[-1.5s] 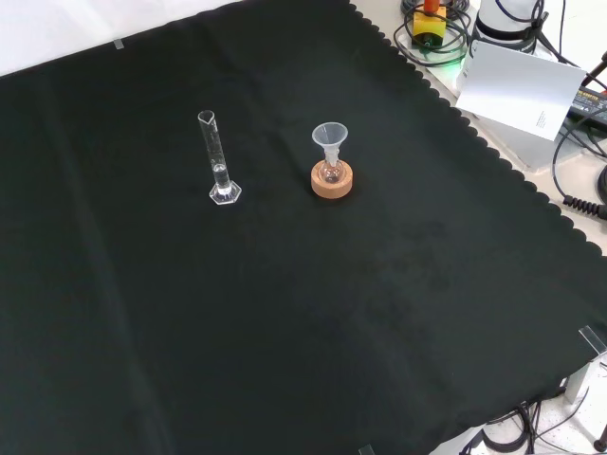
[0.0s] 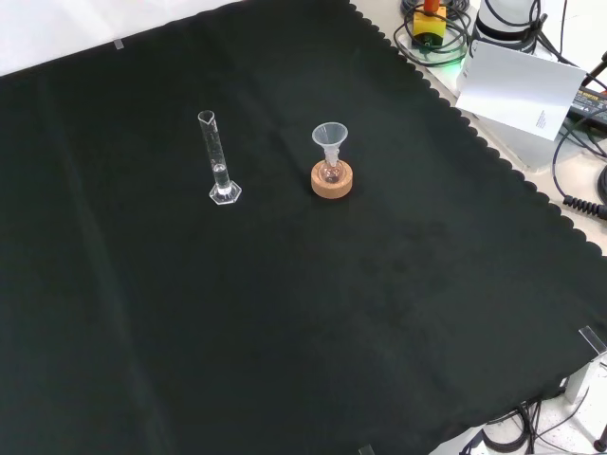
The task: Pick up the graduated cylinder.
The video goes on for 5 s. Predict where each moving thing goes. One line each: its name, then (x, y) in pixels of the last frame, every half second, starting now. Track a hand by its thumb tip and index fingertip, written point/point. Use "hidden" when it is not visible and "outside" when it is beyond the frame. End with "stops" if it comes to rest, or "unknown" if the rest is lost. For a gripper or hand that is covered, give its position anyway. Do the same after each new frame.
robot hand: outside outside (231, 42)/(168, 28) (225, 51)/(161, 37) (231, 84)/(170, 74) (233, 105)/(175, 96) (231, 118)/(176, 113) (229, 128)/(175, 124) (242, 131)/(187, 134) (240, 139)/(186, 142) (239, 148)/(185, 150)

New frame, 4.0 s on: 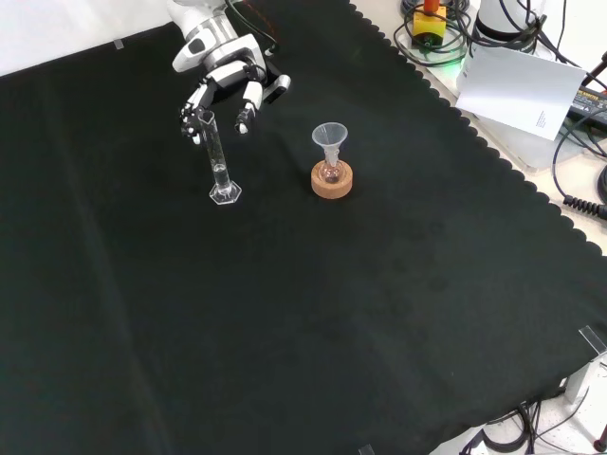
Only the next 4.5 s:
clear graduated cylinder: (217, 159) (217, 159) (217, 159) (217, 159) (217, 159) (217, 159) (218, 159) (218, 159) (220, 155) (218, 128)
robot hand: (242, 131)/(187, 134) (240, 139)/(186, 142) (239, 148)/(185, 150) (237, 155)/(185, 158) (237, 157)/(188, 161) (235, 160)/(192, 164) (232, 160)/(196, 166) (230, 161)/(200, 168) (230, 159)/(206, 164) (231, 137)/(207, 139)

